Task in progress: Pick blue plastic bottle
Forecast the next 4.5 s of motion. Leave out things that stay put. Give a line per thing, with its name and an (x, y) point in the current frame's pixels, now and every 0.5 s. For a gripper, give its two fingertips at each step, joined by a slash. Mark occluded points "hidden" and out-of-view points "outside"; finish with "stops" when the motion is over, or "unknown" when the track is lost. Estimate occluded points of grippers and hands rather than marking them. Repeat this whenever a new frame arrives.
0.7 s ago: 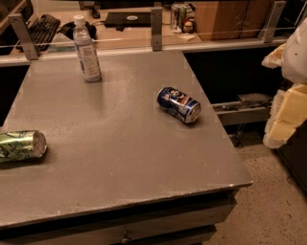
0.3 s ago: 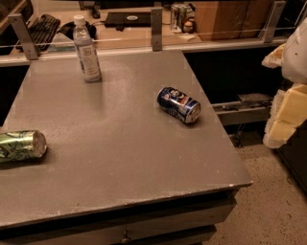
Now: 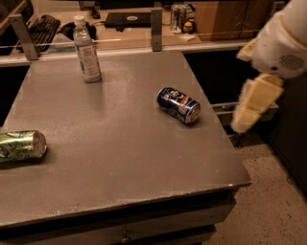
robot gripper: (237, 129)/(238, 56) (190, 100)/(197, 37) (175, 90)/(183, 31) (148, 83)/(163, 31) (125, 78)/(145, 33) (104, 74)/(129, 35) (86, 70)/(115, 37) (73, 69)/(101, 39) (69, 63)/(88, 44) (72, 54)/(82, 44)

